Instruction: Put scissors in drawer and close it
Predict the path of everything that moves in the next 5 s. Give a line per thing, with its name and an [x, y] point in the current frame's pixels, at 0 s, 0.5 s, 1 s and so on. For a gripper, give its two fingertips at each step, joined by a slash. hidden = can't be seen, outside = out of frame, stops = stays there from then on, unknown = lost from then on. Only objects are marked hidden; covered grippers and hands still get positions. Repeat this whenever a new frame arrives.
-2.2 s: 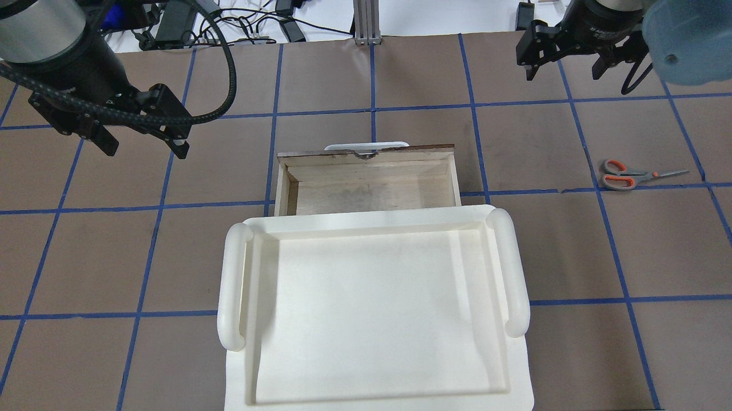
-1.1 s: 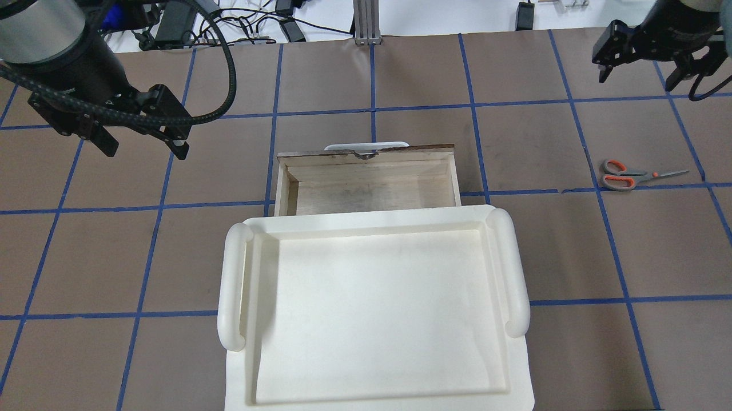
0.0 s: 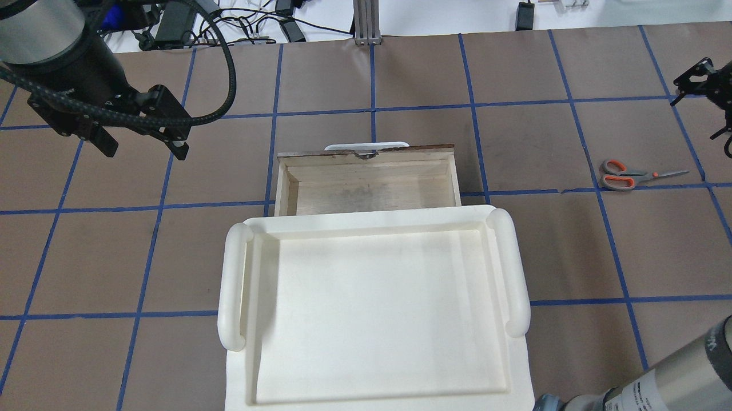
orange and grey scissors: [637, 175] [637, 175] [637, 175] [637, 175] [637, 175] [636, 177] [644, 171] [648, 151] [621, 120] [563, 106] [484, 109]
robot's right gripper: [675, 104]/[712, 134] [659, 135]/[678, 171] [640, 145]/[655, 181] [634, 158]/[645, 190] [636, 165]/[646, 195] [637, 173]/[643, 189] [640, 172]/[644, 184] [655, 147]/[660, 159] [633, 108]/[638, 121] [565, 97]/[570, 111] [487, 98]/[492, 114]

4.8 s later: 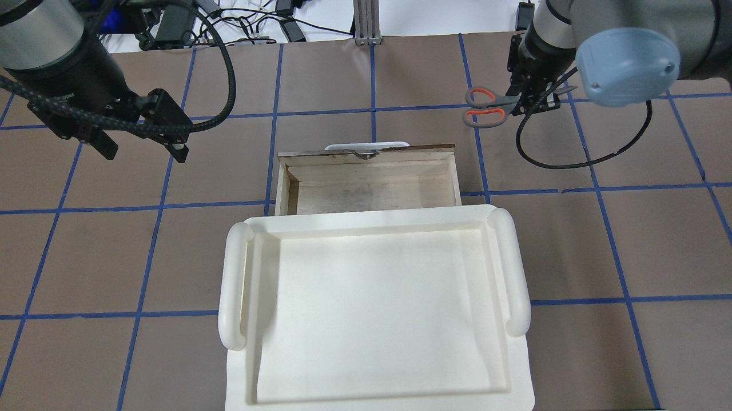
orange and grey scissors: [508, 107] [431, 116] [375, 147] [366, 164] [365, 178] [366, 192] [366, 198] stops
robot's right gripper: [511, 98]/[516, 113] [438, 108]/[441, 124] [385, 142]/[387, 158] [376, 158]/[378, 173] [374, 170]/[375, 185] [378, 187]/[379, 202] [377, 193]/[378, 207] [377, 195]/[378, 209] [377, 195]/[378, 211] [375, 169]/[379, 203] [430, 119]/[444, 163]

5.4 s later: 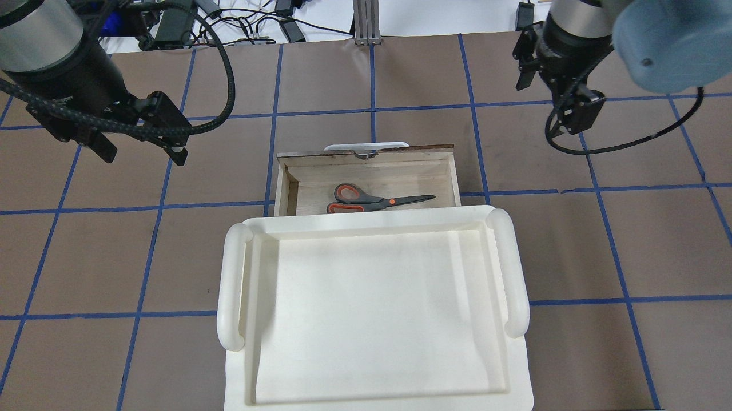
robot's left gripper: [119, 157]/[184, 160] [119, 157]/[184, 160] [119, 157]/[184, 160] [119, 157]/[184, 160] [117, 158]/[182, 161] [129, 141]/[192, 139] [206, 99]/[260, 96] [298, 101]/[344, 97] [330, 125]/[373, 119] [338, 144]/[379, 139] [336, 154]/[378, 149]
robot's right gripper: [524, 90]/[553, 134] [556, 94]/[612, 127] [538, 108]/[605, 127] [530, 103]/[599, 107] [523, 94]/[590, 100] [514, 98]/[581, 98] [521, 113]/[587, 108] [524, 118]/[589, 109] [520, 118]/[585, 109] stops

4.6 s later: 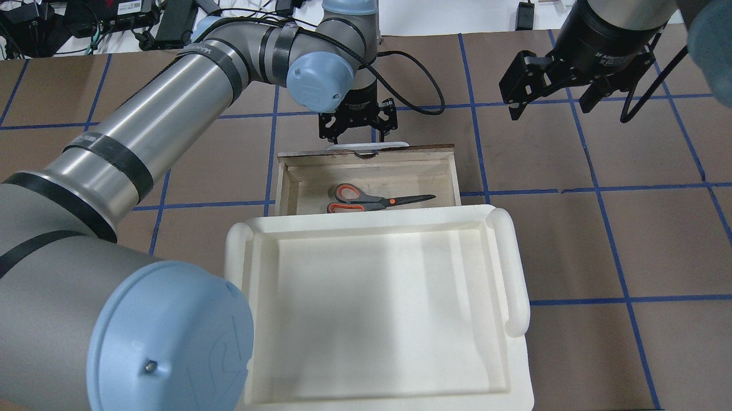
wooden drawer with white handle: [367, 185] [365, 191] [365, 202] [363, 214] [363, 226] [364, 239] [365, 251] hidden hidden hidden hidden
robot's left gripper: [338, 146]/[379, 141] [336, 154]/[378, 150] [338, 161]/[382, 155] [334, 171]/[379, 165] [332, 187]/[377, 179] [333, 204]/[379, 195] [337, 217]/[383, 209] [341, 227]/[387, 220] [342, 229]/[389, 222] [349, 196]/[395, 187] [329, 153]/[381, 145]

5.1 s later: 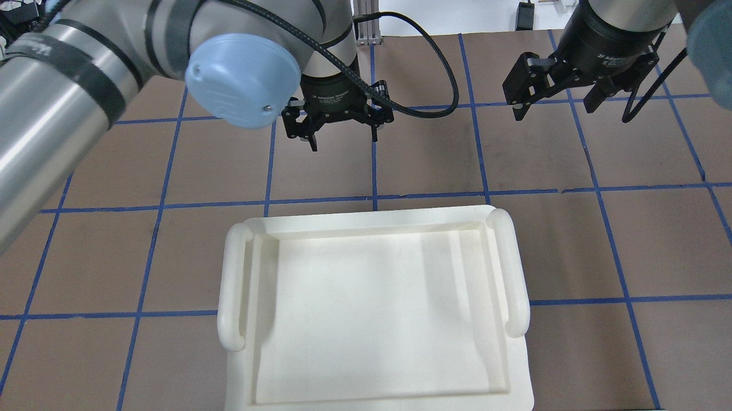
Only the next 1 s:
robot's left gripper: [317, 147]/[372, 139] [255, 165]/[317, 155] [182, 137]/[247, 132]

